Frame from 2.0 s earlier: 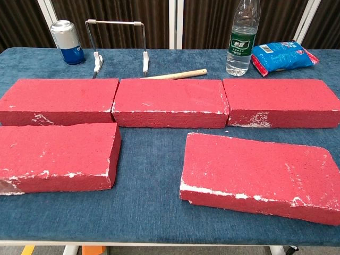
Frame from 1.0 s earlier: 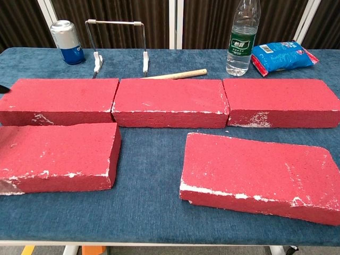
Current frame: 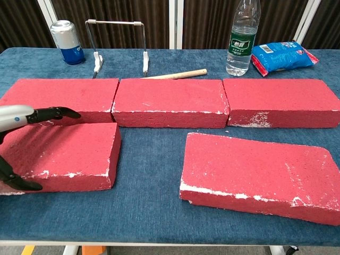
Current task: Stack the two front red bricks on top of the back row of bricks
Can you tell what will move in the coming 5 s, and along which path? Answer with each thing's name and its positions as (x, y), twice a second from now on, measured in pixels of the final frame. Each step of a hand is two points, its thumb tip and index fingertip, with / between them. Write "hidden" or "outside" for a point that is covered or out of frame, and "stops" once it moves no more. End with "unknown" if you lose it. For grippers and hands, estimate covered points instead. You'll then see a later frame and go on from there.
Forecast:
red brick with grey patch: (47, 158) (47, 158) (46, 160) (40, 134) (69, 90) (84, 80) (92, 79) (96, 83) (97, 85) stops
left robot hand: (42, 188)/(81, 116) (49, 189)/(87, 121) (47, 192)/(86, 123) (39, 167)/(81, 94) (73, 115)/(113, 58) (91, 101)/(119, 49) (101, 99)/(125, 51) (105, 104)/(131, 57) (106, 105)/(133, 60) stops

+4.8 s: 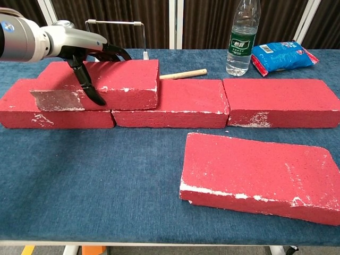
left robot hand: (106, 104)/(132, 59) (106, 106)/(133, 62) (107, 107)/(134, 62) (107, 104)/(137, 59) (122, 104)/(151, 56) (138, 105)/(162, 55) (140, 103)/(162, 53) (105, 88)/(130, 30) (77, 77)/(104, 11) outside outside

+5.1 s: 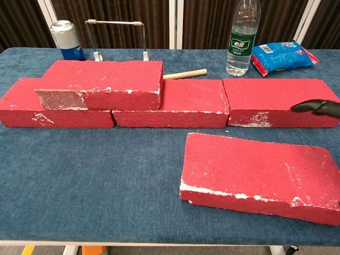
red brick with white edge: (261, 178) (261, 178) (261, 178) (261, 177) (262, 175) (263, 173) (282, 117) (286, 71) (260, 67) (246, 75) (242, 79)
right robot hand: (338, 203)/(291, 109) (290, 214)/(253, 126) (268, 212)/(237, 132) (265, 211)/(236, 131) (265, 209)/(236, 130) (266, 206)/(238, 127) (290, 150)/(261, 71) (295, 99)/(266, 29) (269, 87)/(235, 30) (257, 94)/(222, 41) (250, 97)/(219, 46)

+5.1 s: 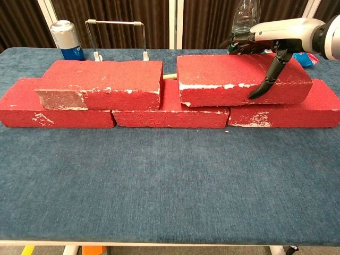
red brick with white edge: (242, 80) (240, 84) (234, 84) (229, 84) (227, 85) (224, 86) stops
right robot hand: (248, 97)/(218, 47) (244, 102)/(217, 52) (238, 102)/(213, 52) (233, 101)/(209, 52) (231, 103)/(207, 53) (229, 105)/(205, 55) (227, 105)/(204, 55) (227, 105)/(203, 56) (233, 104)/(206, 55) (248, 85)/(218, 28) outside

